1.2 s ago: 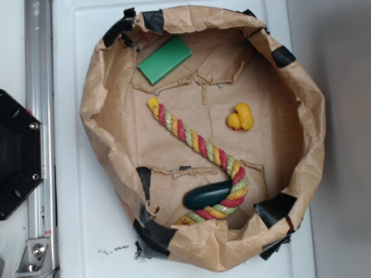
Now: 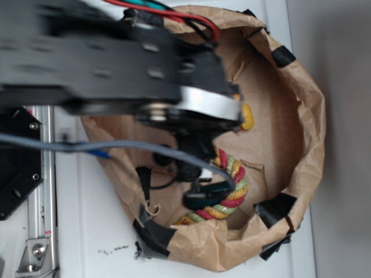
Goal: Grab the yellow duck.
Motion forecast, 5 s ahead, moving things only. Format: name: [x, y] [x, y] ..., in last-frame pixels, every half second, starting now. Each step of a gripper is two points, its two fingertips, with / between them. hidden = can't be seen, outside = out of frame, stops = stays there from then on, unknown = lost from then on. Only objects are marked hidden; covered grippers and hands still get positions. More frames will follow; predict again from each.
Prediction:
yellow rubber duck: [241, 117] [241, 119] hidden hidden [230, 142] [228, 145] [224, 151] hidden hidden hidden [194, 107]
multicolored twisted rope: [204, 164] [203, 165] [199, 165] [186, 161] [183, 160] [183, 160] [183, 160] [182, 162] [180, 163] stops
dark green oval object: [210, 195] [208, 198] [198, 210] [179, 219] [176, 221] [176, 221] [176, 221] [175, 223] [175, 225] stops
black robot gripper: [171, 96]/[164, 155] [208, 97]/[204, 152] [233, 105]/[231, 161] [221, 121]/[217, 173] [227, 81]/[221, 136] [227, 75]/[222, 129] [224, 108]/[219, 158] [221, 137]/[217, 175] [219, 142]/[216, 170] [220, 123]/[217, 154] [200, 93]/[196, 128]

